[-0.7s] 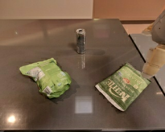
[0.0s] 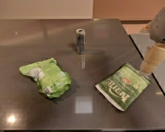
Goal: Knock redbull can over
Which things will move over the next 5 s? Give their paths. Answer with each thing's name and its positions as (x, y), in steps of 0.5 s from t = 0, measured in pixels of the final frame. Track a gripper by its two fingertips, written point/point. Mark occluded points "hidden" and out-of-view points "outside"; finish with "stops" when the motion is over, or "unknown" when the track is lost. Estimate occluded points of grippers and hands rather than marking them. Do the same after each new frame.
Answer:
robot gripper with tan fingers: (143, 74)/(141, 32) (131, 68)/(132, 30) (121, 64)/(123, 29) (110, 59)/(115, 27) (99, 54)/(106, 26) (89, 49)/(99, 26) (84, 46)/(93, 26) (80, 44)/(89, 26) (77, 42)/(85, 27) (77, 39)/(82, 32) (79, 37)/(82, 31)

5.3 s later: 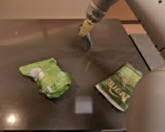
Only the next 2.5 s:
slim silver Red Bull can: (86, 37) (94, 40) (97, 45) (99, 49) (99, 51) (99, 54)
robot gripper with tan fingers: (81, 35)/(85, 29) (89, 39)/(91, 32) (93, 45)/(94, 38) (94, 50)/(95, 42) (94, 53)/(95, 45) (95, 60)/(94, 45)

